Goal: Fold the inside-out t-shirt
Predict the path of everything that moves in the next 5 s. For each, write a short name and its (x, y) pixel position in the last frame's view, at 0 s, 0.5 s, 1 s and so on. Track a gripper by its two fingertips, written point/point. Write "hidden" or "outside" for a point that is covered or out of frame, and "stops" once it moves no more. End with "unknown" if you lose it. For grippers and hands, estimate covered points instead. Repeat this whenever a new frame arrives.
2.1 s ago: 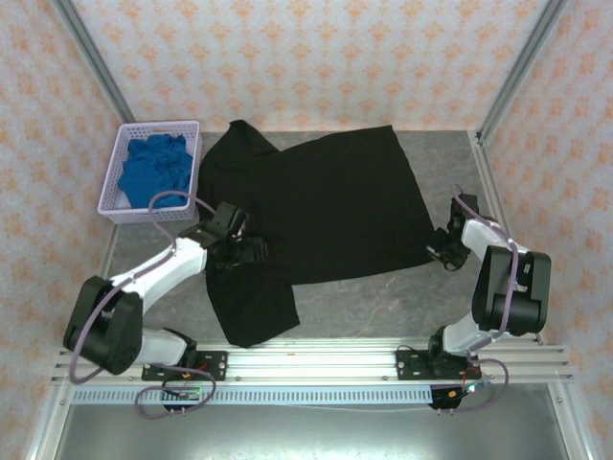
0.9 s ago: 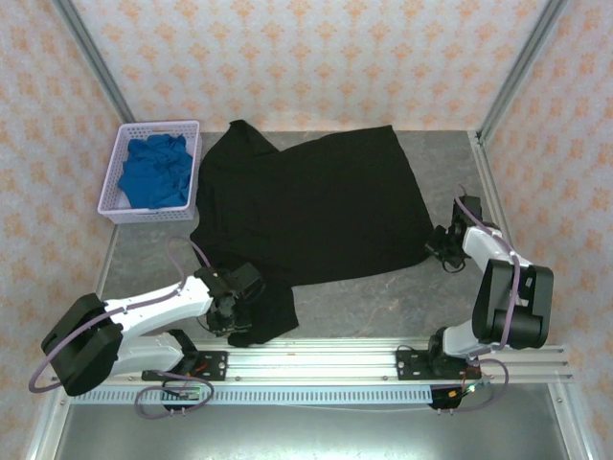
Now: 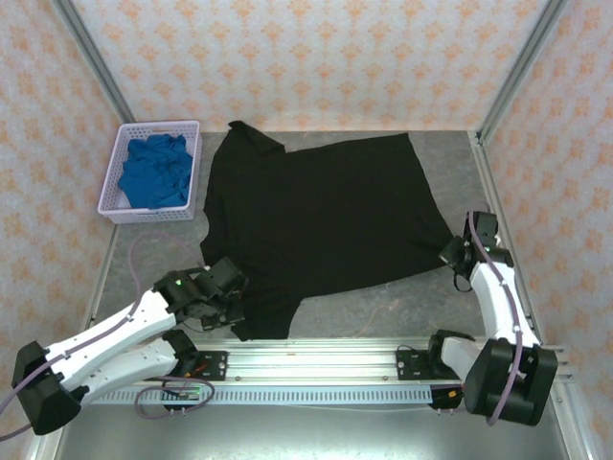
black t-shirt: (312, 223) (314, 217) (318, 204) (318, 201) (318, 198) stops
robot's left gripper: (237, 317)/(237, 317) (229, 288)/(229, 288) (234, 248)/(234, 248) (232, 231)/(232, 231) (233, 217)/(233, 217) (235, 212)/(235, 212) (235, 209)/(235, 209) (233, 209)/(235, 208) (225, 191)/(233, 187) (240, 221)/(254, 215) (242, 231)/(258, 226)
robot's right gripper: (457, 260)/(457, 260) (456, 256)/(456, 256) (445, 222)/(445, 222) (437, 210)/(437, 210) (436, 203)/(436, 203) (430, 194)/(430, 194) (432, 193)/(432, 193) (425, 175)/(434, 178) (424, 200)/(438, 204) (426, 210)/(440, 214) (426, 210)/(440, 214)

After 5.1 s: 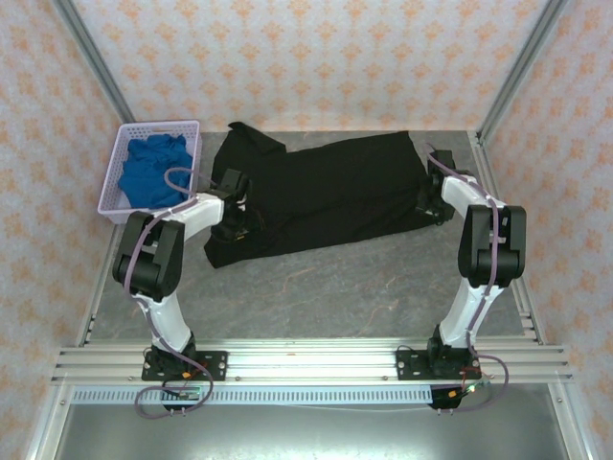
robot's left gripper: (243, 234)/(258, 229) (249, 224)/(253, 223) (242, 220)/(250, 218) (235, 226)/(250, 223) (248, 204)/(249, 203) (256, 186)/(267, 179) (248, 204)/(266, 196) (270, 198)/(279, 195) (272, 179)/(288, 174) (239, 237)/(257, 232) (232, 250)/(250, 244)
robot's right gripper: (426, 210)/(440, 214) (426, 211)/(439, 215) (426, 211)/(439, 215) (426, 211)/(439, 215) (426, 211)/(439, 215) (426, 211)/(439, 215) (425, 214)/(439, 218) (425, 214)/(439, 218) (427, 213)/(441, 218) (444, 215)/(457, 222) (451, 226)/(451, 226)

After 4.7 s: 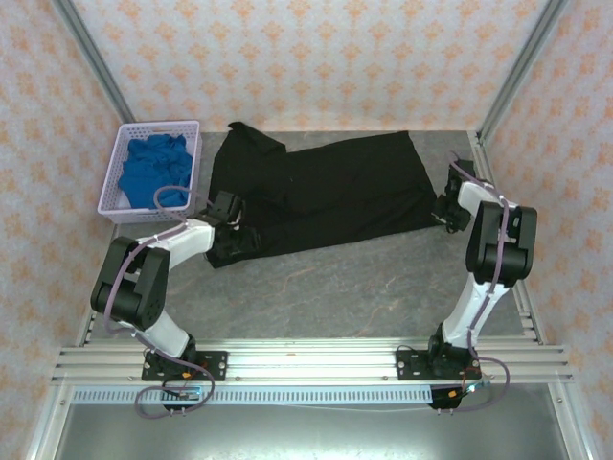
black t-shirt: (318, 195) (321, 203) (323, 212) (327, 217) (331, 224) (332, 228) (332, 228) (332, 228) (332, 228) (335, 230) (338, 233)
robot's left gripper: (235, 249)/(253, 244) (230, 253)/(249, 247) (228, 256)/(247, 250) (237, 243)/(255, 237) (241, 224)/(260, 220) (260, 205)/(276, 205) (266, 212)/(272, 212) (265, 200)/(265, 200) (248, 201)/(265, 199) (243, 243)/(260, 239) (241, 198)/(261, 193)
robot's right gripper: (442, 221)/(451, 225) (452, 242)/(452, 242) (444, 237)/(454, 243) (433, 236)/(440, 240) (445, 247)/(453, 252) (428, 236)/(437, 242) (426, 235)/(435, 240) (426, 234)/(435, 240) (426, 233)/(436, 239) (425, 235)/(435, 241) (441, 206)/(455, 215)

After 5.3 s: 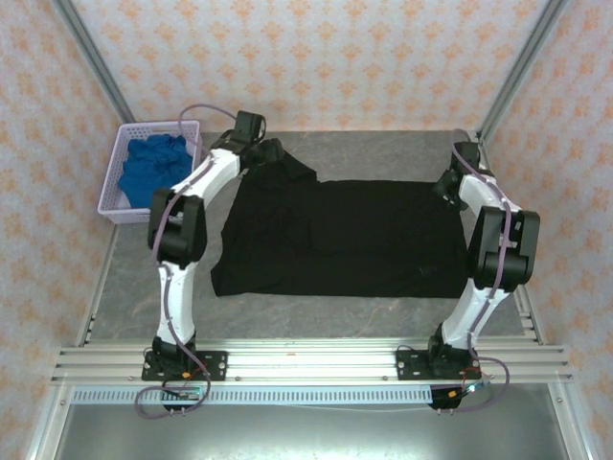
black t-shirt: (338, 233) (338, 233) (338, 233) (338, 233) (338, 233) (338, 233) (339, 239) (340, 246) (341, 250) stops
robot's left gripper: (258, 156)/(276, 151) (277, 165)/(292, 162) (291, 162)/(294, 162) (292, 160)/(293, 160) (293, 153)/(293, 153) (293, 155)/(293, 155) (290, 145)/(290, 145) (273, 178)/(273, 178) (275, 219)/(275, 219) (271, 245)/(271, 245) (270, 246)/(275, 246)
robot's right gripper: (445, 189)/(459, 199) (441, 189)/(455, 198) (440, 189)/(453, 198) (442, 185)/(456, 194) (441, 179)/(456, 186) (444, 180)/(452, 183) (450, 180)/(451, 180) (461, 186)/(461, 186) (460, 215)/(460, 215) (459, 239)/(469, 244) (441, 232)/(453, 239)

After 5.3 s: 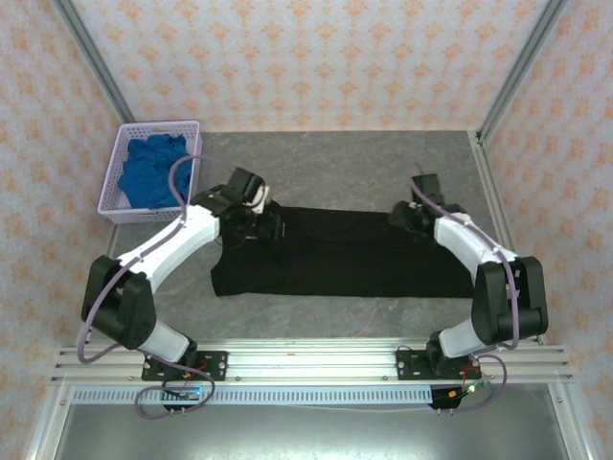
black t-shirt: (341, 252) (341, 251) (341, 251) (341, 251) (341, 251) (341, 251) (341, 251) (341, 251) (342, 252) (337, 250) (322, 246)
robot's left gripper: (262, 232)/(278, 232) (256, 232)/(269, 228) (253, 233)/(254, 233) (234, 238)/(251, 240) (215, 224)/(242, 221) (215, 232)/(245, 227) (219, 239)/(245, 233) (234, 239)/(253, 236) (255, 240)/(255, 240) (223, 230)/(223, 230) (215, 197)/(216, 197)
robot's right gripper: (398, 217)/(413, 222) (300, 239)/(313, 239) (290, 239)/(302, 240) (299, 235)/(312, 234) (293, 233)/(309, 231) (287, 233)/(308, 228) (286, 236)/(307, 232) (288, 238)/(308, 235) (292, 239)/(313, 236) (320, 217)/(343, 216) (361, 216)/(384, 219)

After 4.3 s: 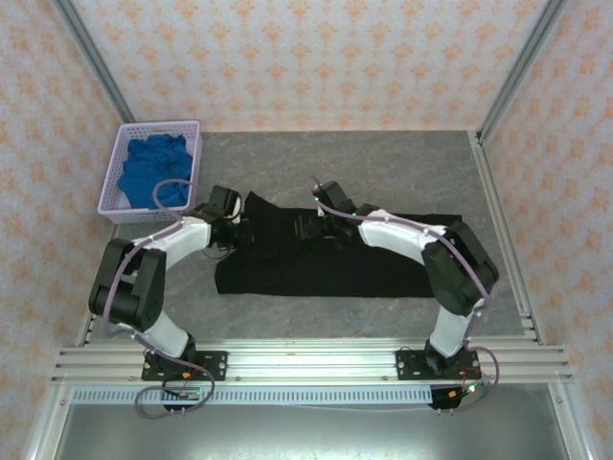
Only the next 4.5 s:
black t-shirt: (343, 252) (328, 248) (313, 243) (334, 248) (345, 250) (349, 250) (349, 250) (349, 250) (351, 249) (354, 247)
robot's left gripper: (248, 239)/(248, 238) (201, 212)/(201, 212) (246, 188)/(246, 189) (323, 219)/(324, 219) (362, 232)/(363, 232) (381, 232)/(400, 236) (305, 230)/(325, 232) (306, 234)/(326, 236) (308, 236)/(328, 238) (324, 257)/(343, 262)
robot's right gripper: (302, 227)/(324, 224) (345, 218)/(368, 218) (379, 223)/(401, 229) (391, 234)/(414, 242) (393, 238)/(414, 247) (421, 224)/(439, 239) (369, 232)/(393, 237) (369, 238)/(394, 241) (372, 243)/(392, 246) (393, 212)/(409, 220)

